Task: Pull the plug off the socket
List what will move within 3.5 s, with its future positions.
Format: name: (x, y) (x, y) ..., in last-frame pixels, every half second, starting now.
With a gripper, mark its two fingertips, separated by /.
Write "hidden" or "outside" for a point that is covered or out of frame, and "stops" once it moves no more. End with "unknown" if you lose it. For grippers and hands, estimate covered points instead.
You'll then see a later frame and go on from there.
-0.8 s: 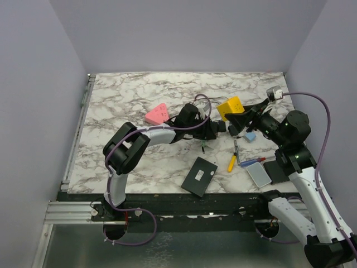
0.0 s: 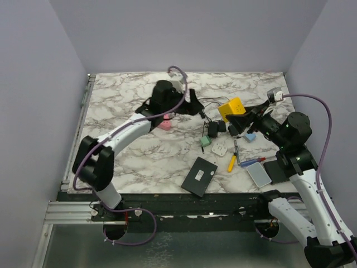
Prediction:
yellow cube socket: (231, 109) (206, 121) (167, 135) (165, 134) (162, 133) (167, 136) (171, 139) (175, 141)
robot's left gripper: (189, 104)/(203, 107) (127, 95)/(146, 93) (123, 97)/(142, 95) (119, 97)/(140, 95) (115, 97)/(136, 94) (115, 97)/(135, 94) (111, 98)/(132, 94) (101, 105)/(123, 98)
robot's right gripper: (228, 114)/(239, 108) (204, 125)/(213, 119) (166, 139)/(176, 132) (162, 141)/(173, 135) (159, 137)/(172, 129) (157, 137)/(171, 128) (177, 118)/(191, 113) (221, 108)/(238, 108)

